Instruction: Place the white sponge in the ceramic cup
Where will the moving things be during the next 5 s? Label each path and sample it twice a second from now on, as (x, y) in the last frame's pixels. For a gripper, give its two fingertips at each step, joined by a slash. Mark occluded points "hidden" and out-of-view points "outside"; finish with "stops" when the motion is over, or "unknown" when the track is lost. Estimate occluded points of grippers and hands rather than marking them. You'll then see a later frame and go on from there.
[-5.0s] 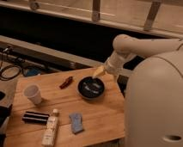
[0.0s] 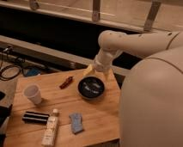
robot's right gripper: (85, 78)/(105, 79) (84, 78)/(104, 78) (78, 87)/(98, 86) (72, 106)/(92, 103) (70, 107)/(90, 104) (67, 108)/(88, 105) (65, 110)/(86, 106) (64, 112)/(84, 107) (64, 115)/(84, 110) (68, 119)/(88, 116) (66, 119)/(86, 115)

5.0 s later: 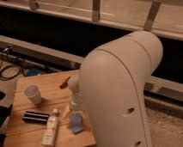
pale blue-white sponge: (76, 123) (73, 119) (70, 116) (66, 112) (63, 108) (59, 105) (56, 101) (53, 97) (49, 93) (46, 90) (42, 86)
robot's right gripper: (66, 119)/(86, 115) (67, 120)/(87, 116) (67, 120)/(87, 117) (65, 123)/(85, 121) (69, 124)/(83, 122) (74, 123)/(77, 123) (76, 120)/(77, 120) (75, 108)/(76, 108) (70, 101)/(71, 101) (63, 93)/(64, 92) (49, 86)/(51, 86)

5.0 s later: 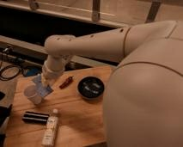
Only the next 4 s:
pale blue-white sponge: (42, 86) (40, 85) (39, 84) (37, 83) (35, 82) (33, 81) (31, 81) (29, 80) (27, 79)
robot's right gripper: (49, 86)/(51, 86) (40, 82)/(41, 81) (33, 81)/(34, 81) (29, 82)/(30, 82) (26, 82)/(28, 81) (27, 81)/(28, 81) (29, 80)/(31, 80) (32, 77)/(33, 77) (27, 79)/(33, 77)

